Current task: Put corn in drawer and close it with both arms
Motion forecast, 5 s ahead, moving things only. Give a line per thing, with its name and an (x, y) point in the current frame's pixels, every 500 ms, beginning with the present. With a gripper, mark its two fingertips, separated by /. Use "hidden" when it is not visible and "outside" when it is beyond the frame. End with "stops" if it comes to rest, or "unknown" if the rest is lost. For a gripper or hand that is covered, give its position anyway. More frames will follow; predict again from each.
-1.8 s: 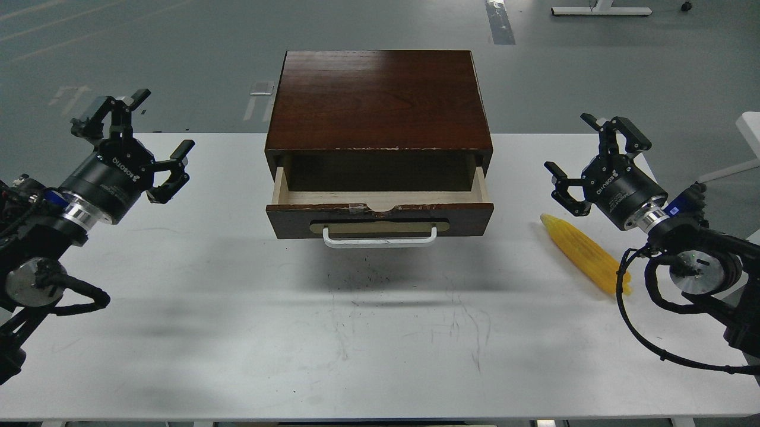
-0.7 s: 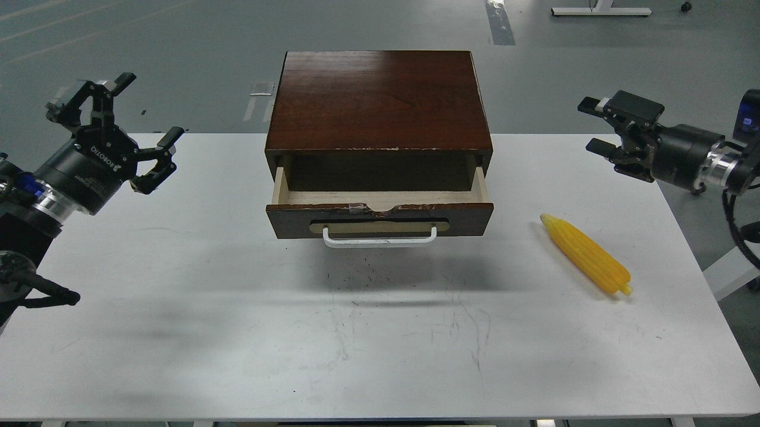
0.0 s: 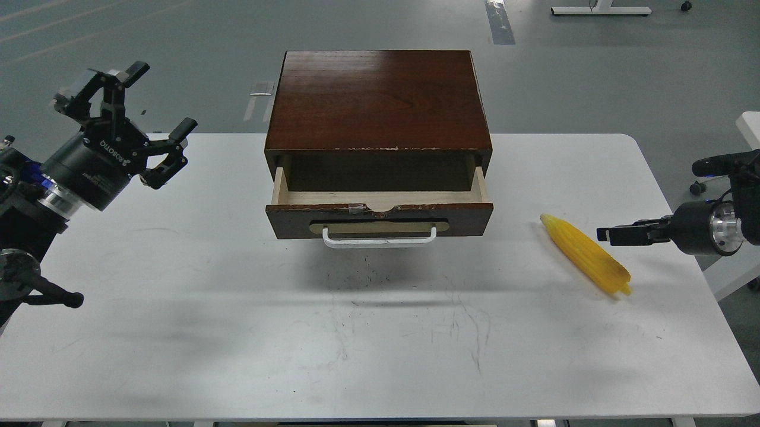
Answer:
yellow corn cob: (585, 255) (585, 255) (587, 254) (582, 109) (464, 73) (378, 124) (366, 163) (372, 178) (384, 188) (392, 193) (392, 193)
robot's left gripper: (143, 63)/(190, 115) (143, 64)/(190, 116) (143, 63)/(190, 115) (139, 60)/(187, 112) (135, 55)/(184, 108) stops
robot's right gripper: (603, 229)/(642, 224) (586, 252)/(620, 244) (600, 262)/(601, 261) (608, 147)/(609, 147) (492, 49)/(493, 47) (405, 130)/(406, 128) (395, 165)/(396, 160) (401, 185)/(407, 168) (398, 195)/(409, 165) (382, 146)/(407, 103) outside/(526, 16)

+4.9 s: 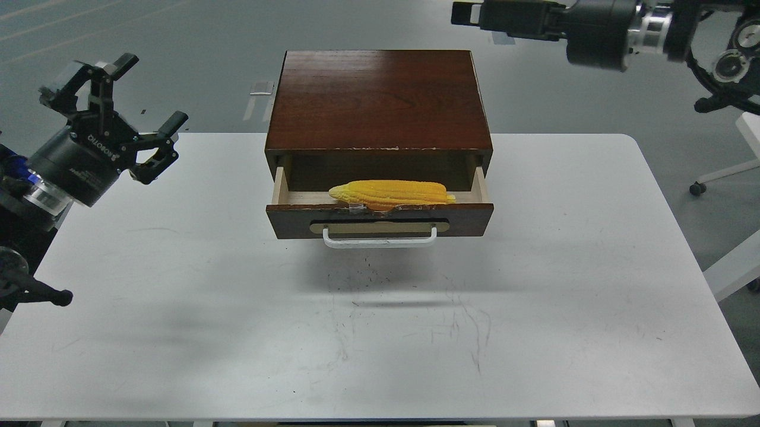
robot's left gripper: (131, 55)/(180, 109) (143, 63)/(191, 115) (147, 66)/(193, 118) (191, 37)/(208, 79) (352, 153)/(352, 153) (408, 255)/(408, 255) (390, 306)/(390, 306) (389, 293)/(389, 293) (382, 277)/(382, 277) (370, 257)/(370, 257) (367, 245)/(367, 245)
robot's right gripper: (463, 10)/(496, 19) (615, 45)/(591, 97) (615, 109)/(579, 152) (614, 117)/(579, 158) (618, 122)/(582, 164) (617, 128)/(583, 169) (614, 137)/(580, 178) (613, 142)/(580, 183) stops

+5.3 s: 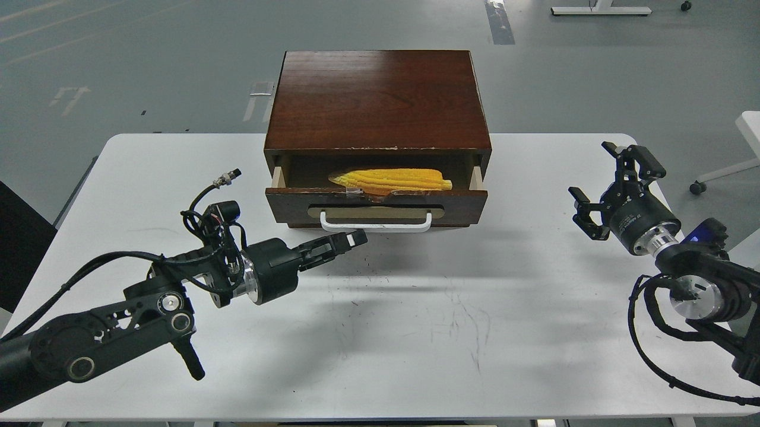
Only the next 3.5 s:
wooden drawer with white handle: (376, 190) (378, 183) (378, 169) stops
robot's left gripper: (364, 235)/(364, 235) (359, 224)/(359, 224) (357, 207)/(357, 207) (350, 192)/(350, 192) (367, 226)/(367, 226) (304, 63)/(321, 115) (164, 19)/(199, 76) (151, 109)/(184, 155)
robot's right gripper: (610, 147)/(578, 187) (610, 150)/(578, 191) (610, 153)/(579, 193) (612, 153)/(580, 193) (614, 152)/(582, 192) (616, 149)/(583, 189) (620, 131)/(585, 172) (617, 133)/(582, 174)

